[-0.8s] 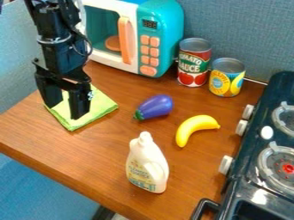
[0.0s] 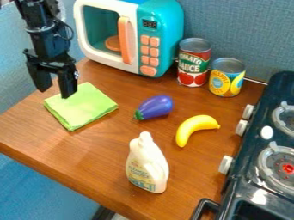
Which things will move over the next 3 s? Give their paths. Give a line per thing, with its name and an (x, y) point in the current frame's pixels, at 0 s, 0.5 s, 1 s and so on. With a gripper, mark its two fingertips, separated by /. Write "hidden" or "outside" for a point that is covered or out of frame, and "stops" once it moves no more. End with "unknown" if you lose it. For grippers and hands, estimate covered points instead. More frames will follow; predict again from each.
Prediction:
green folded cloth: (80, 106) (80, 106) (80, 106) (81, 109) (83, 118) (85, 126) (86, 135)
black robot gripper: (44, 90)/(68, 96) (55, 97)/(76, 104) (64, 103)/(83, 111) (64, 104)/(85, 113) (63, 107)/(86, 115) (62, 110)/(87, 117) (62, 113)/(88, 119)

